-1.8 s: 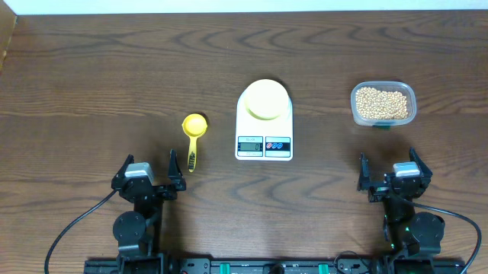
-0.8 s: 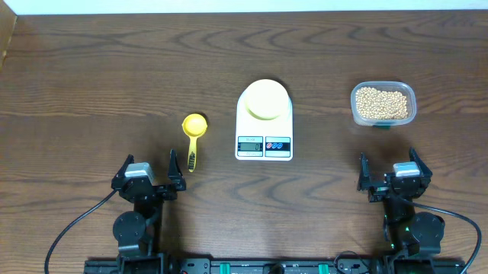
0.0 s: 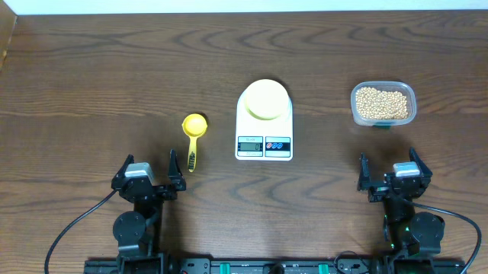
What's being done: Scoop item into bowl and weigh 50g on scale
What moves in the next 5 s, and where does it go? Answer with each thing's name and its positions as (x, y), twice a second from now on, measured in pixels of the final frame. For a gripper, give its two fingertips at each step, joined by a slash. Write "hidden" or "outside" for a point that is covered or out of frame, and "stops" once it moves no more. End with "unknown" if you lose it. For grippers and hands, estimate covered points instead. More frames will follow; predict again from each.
robot's left gripper: (133, 156)/(173, 153) (133, 156)/(173, 153) (133, 156)/(173, 153) (134, 155)/(173, 153) (139, 146)/(180, 150) (134, 134)/(177, 137) (147, 132)/(185, 131) (156, 162)/(191, 154) (160, 163)/(193, 152) (173, 155)/(203, 148) (176, 149)/(200, 145)

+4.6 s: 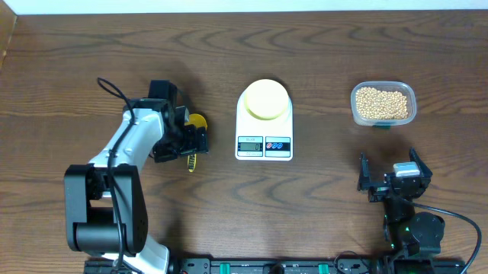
yellow measuring scoop: (194, 137) (194, 137) (194, 137) (194, 137) (194, 138) (193, 138) (193, 140) (199, 130) (208, 112) (217, 93) (230, 81)
robot's left gripper: (175, 154)/(205, 148) (179, 150)/(199, 147) (182, 149)/(197, 148) (183, 148)/(197, 147) (188, 152)/(197, 151) (192, 153)/(197, 153) (192, 156)/(197, 156) (199, 148)/(204, 147) (215, 125)/(218, 122) (226, 107)/(227, 103) (240, 98)/(241, 94)

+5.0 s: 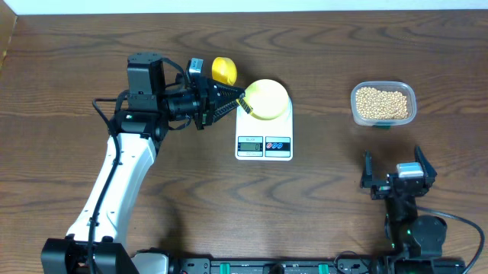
yellow measuring scoop: (230, 81) (230, 75) (230, 67) (237, 60) (245, 54) (256, 58) (261, 59) (261, 59) (264, 59) (259, 62) (263, 59)
robot's left gripper: (240, 98)/(241, 94) (241, 92)/(241, 87) (243, 84)/(243, 79) (257, 75)/(257, 69) (260, 69)/(260, 63) (272, 74)/(272, 68) (275, 76)/(276, 70) (276, 76)/(276, 71) (280, 78)/(281, 73) (280, 78)/(280, 73) (279, 85)/(282, 65)
robot's right gripper: (367, 151)/(413, 147) (376, 149)/(433, 140) (376, 93)/(431, 74) (334, 66)/(364, 42) (279, 86)/(297, 68) (271, 85)/(286, 77) (275, 81)/(285, 76) (276, 84)/(285, 80) (279, 82)/(285, 80) (283, 79)/(284, 79) (284, 77)/(284, 77)

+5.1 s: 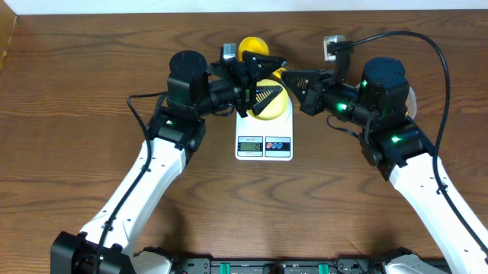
yellow measuring scoop: (264, 59) (311, 37) (366, 46) (399, 66) (410, 86) (407, 95) (407, 97) stops
robot's left gripper: (279, 87)/(282, 63) (262, 79)/(265, 52) (245, 83)/(253, 68) (189, 92)/(211, 82) (174, 88)/(193, 83) (188, 101)/(190, 101) (196, 115)/(197, 115) (224, 137)/(226, 137) (243, 143)/(244, 143) (257, 140)/(258, 140) (242, 139)/(243, 140)
robot's right gripper: (285, 75)/(285, 75) (329, 55)/(329, 55) (378, 62)/(378, 62) (414, 74)/(414, 74) (413, 98)/(413, 98) (411, 103)/(411, 103) (411, 105)/(411, 105) stops

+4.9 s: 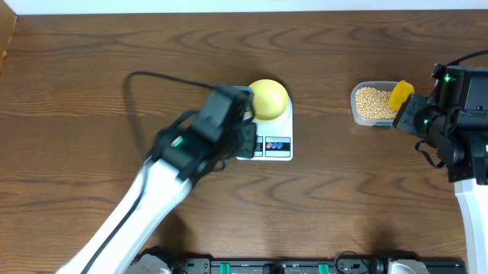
robot's left gripper: (247, 133)/(248, 133) (249, 138)/(250, 138) (262, 144)/(263, 144) (267, 150)/(268, 150) (269, 149)/(270, 149) (270, 145)/(271, 145) stops

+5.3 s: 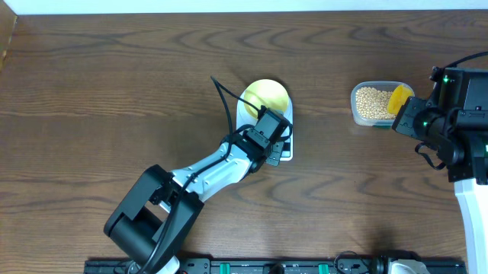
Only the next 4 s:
robot's left gripper: (268, 144)/(269, 144) (268, 145)/(269, 145) (268, 145)/(269, 145) (268, 145)/(269, 145) (268, 145)/(269, 145) (268, 144)/(269, 144) (267, 145)/(268, 146) (262, 142)/(263, 142) (262, 155)/(263, 155)

